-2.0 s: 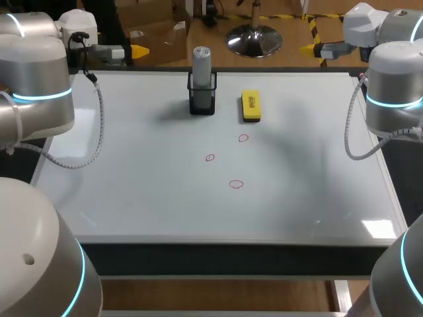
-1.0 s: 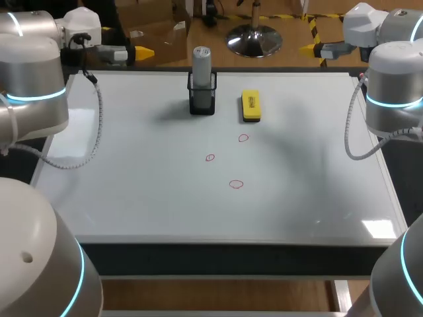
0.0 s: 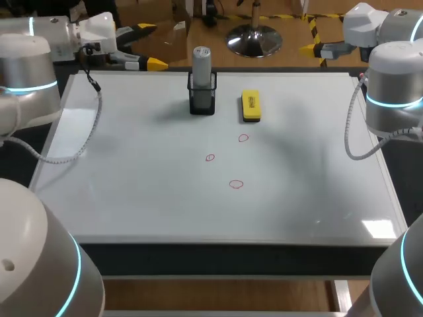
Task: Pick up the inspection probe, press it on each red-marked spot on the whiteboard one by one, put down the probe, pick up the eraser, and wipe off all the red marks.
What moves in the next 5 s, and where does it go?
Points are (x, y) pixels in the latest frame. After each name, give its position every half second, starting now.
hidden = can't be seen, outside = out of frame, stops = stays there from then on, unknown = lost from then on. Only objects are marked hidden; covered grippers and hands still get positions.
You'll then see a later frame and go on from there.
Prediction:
gray cylindrical inspection probe: (202, 78) (202, 78) (202, 78) (202, 78) (202, 77) (202, 73) (202, 69) (196, 58) (189, 45) (170, 42) (142, 54)
robot's left gripper: (161, 44) (179, 48) (192, 54) (202, 58) (205, 60) (207, 64) (206, 57) (205, 42) (198, 26) (173, 24) (142, 37)

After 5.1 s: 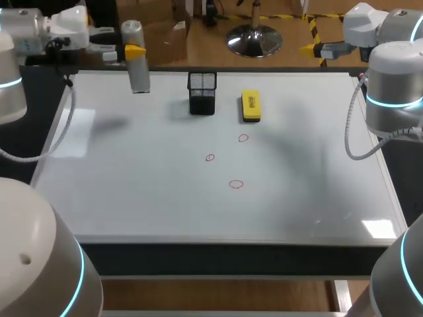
gray cylindrical inspection probe: (136, 57) (120, 71) (118, 74) stops
robot's left gripper: (138, 41) (122, 56) (119, 61) stops
robot's right gripper: (320, 35) (321, 35) (321, 35) (319, 36) (305, 41) (295, 43) (288, 44) (286, 42) (277, 54) (267, 71) (260, 84)

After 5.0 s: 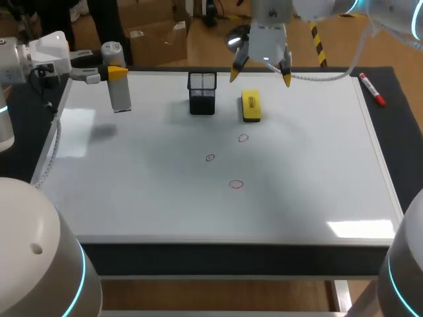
gray cylindrical inspection probe: (116, 77) (116, 77) (116, 77) (116, 77) (116, 77) (116, 77) (116, 77) (116, 77) (116, 77) (117, 77) (126, 84)
yellow whiteboard eraser: (251, 106) (251, 106) (251, 106) (251, 106) (254, 103) (270, 94) (297, 92) (315, 102) (322, 108) stops
robot's right gripper: (260, 84) (259, 100) (256, 102) (253, 103) (252, 105) (270, 93) (299, 89) (321, 104) (325, 108) stops

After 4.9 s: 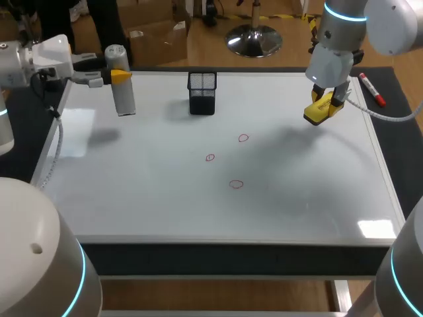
gray cylindrical inspection probe: (120, 80) (147, 99) (174, 118) (200, 126) (207, 126) (209, 128) (208, 129) (200, 129) (190, 127) (170, 129) (134, 137)
robot's left gripper: (122, 64) (146, 85) (178, 103) (204, 113) (212, 113) (215, 115) (213, 116) (213, 117) (203, 113) (174, 113) (135, 121)

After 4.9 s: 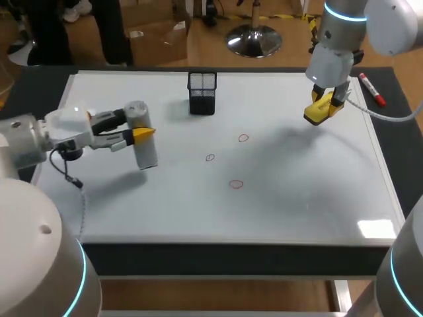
gray cylindrical inspection probe: (141, 135) (107, 146) (91, 150) stops
yellow whiteboard eraser: (322, 108) (322, 108) (321, 108) (310, 111) (267, 122) (227, 132) (200, 143) (194, 151) (196, 154) (199, 153) (209, 151)
robot's left gripper: (144, 119) (106, 130) (90, 134) stops
robot's right gripper: (325, 108) (325, 108) (325, 108) (316, 111) (271, 120) (225, 130) (202, 141) (196, 149) (197, 152) (200, 153) (209, 151)

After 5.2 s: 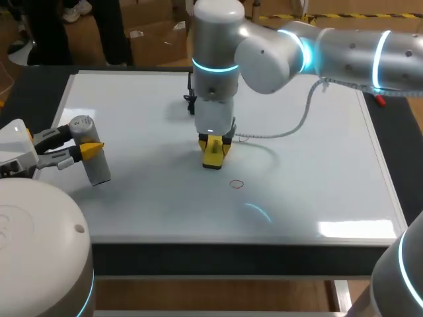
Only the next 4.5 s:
gray cylindrical inspection probe: (91, 150) (91, 150) (91, 150) (91, 150) (91, 150) (91, 150) (91, 150) (103, 147) (116, 143) (124, 141)
yellow whiteboard eraser: (214, 151) (226, 141) (250, 128) (291, 116) (323, 118) (332, 118) stops
robot's left gripper: (90, 134) (90, 134) (90, 134) (90, 134) (90, 134) (90, 134) (90, 134) (90, 134) (105, 130) (140, 122)
robot's right gripper: (216, 150) (228, 141) (252, 127) (294, 115) (329, 119) (335, 118) stops

